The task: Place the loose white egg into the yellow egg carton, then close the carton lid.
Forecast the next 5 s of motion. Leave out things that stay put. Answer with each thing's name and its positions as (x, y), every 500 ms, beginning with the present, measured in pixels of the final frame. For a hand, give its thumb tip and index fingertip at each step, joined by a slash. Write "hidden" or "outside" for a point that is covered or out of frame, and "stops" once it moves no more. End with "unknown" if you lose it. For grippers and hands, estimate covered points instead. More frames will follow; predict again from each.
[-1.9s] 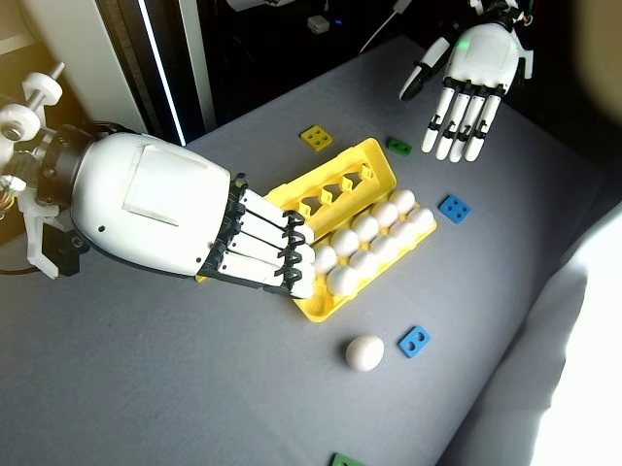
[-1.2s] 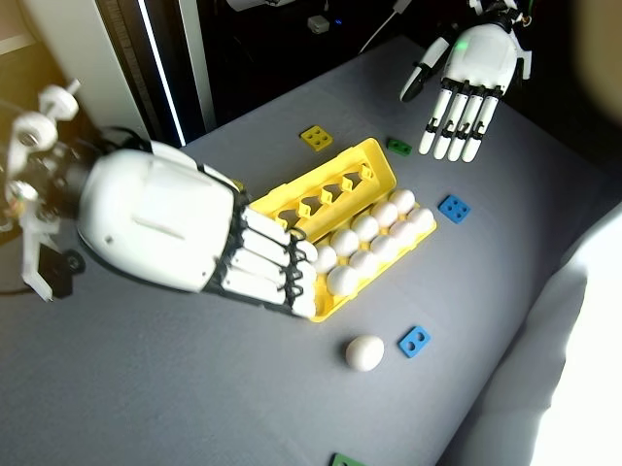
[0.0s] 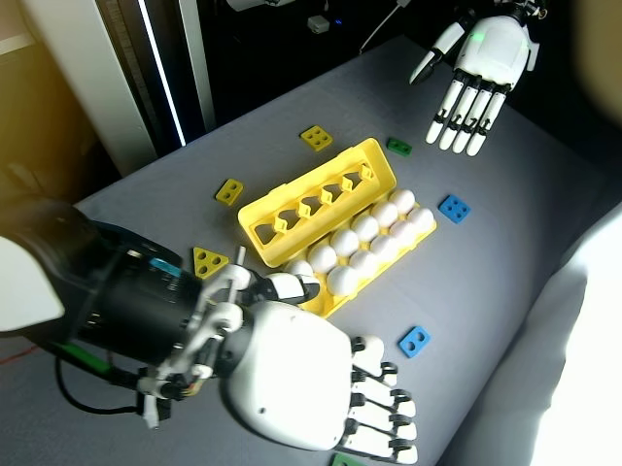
left robot hand: (317, 289)/(395, 378) (336, 325)/(398, 381) (351, 349)/(401, 374) (350, 349)/(397, 365) (349, 349)/(387, 360) (349, 349)/(385, 359) (349, 349)/(383, 359) (349, 349)/(382, 358) (349, 349)/(382, 358) (349, 349)/(382, 357) (333, 326)/(367, 337)
right robot hand: (411, 83)/(430, 141) (397, 78)/(408, 138) (388, 80)/(396, 141) (381, 78)/(384, 138) (380, 79)/(384, 139) (378, 79)/(382, 140) stops

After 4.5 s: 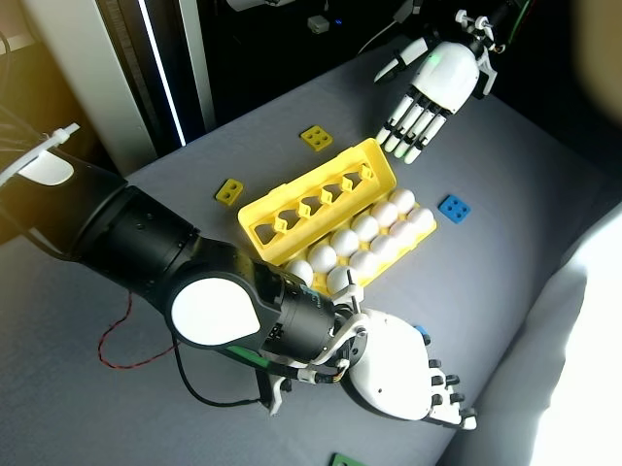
left robot hand: (349, 349)/(382, 357) (333, 326)/(367, 337) (316, 303)/(352, 316) (300, 281)/(337, 296) (303, 277)/(340, 292) (305, 279)/(342, 293) (306, 283)/(344, 292) (306, 284)/(344, 293) (306, 284)/(346, 292) (315, 252)/(385, 286) (307, 221)/(384, 259)

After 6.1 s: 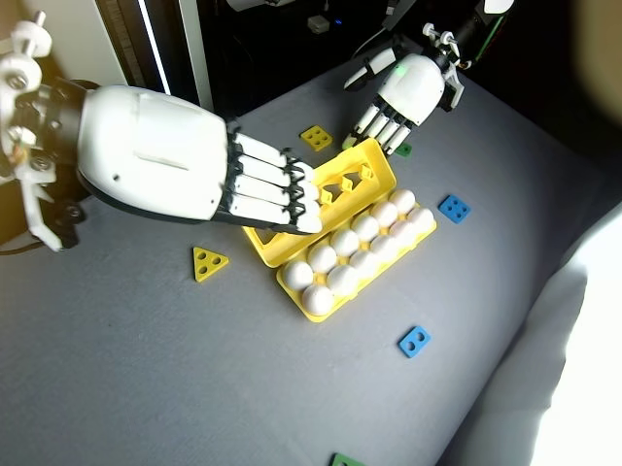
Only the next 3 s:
yellow egg carton: (337, 230) (353, 240) (359, 249) stops
left robot hand: (262, 167)/(311, 175) (241, 155)/(300, 174) (243, 159)/(302, 180) (247, 157)/(307, 178) stops
right robot hand: (345, 87)/(346, 147) (349, 88)/(350, 151) (360, 102)/(364, 166) (364, 119)/(368, 183) (383, 93)/(395, 156) (393, 46)/(402, 98) (397, 52)/(409, 106)

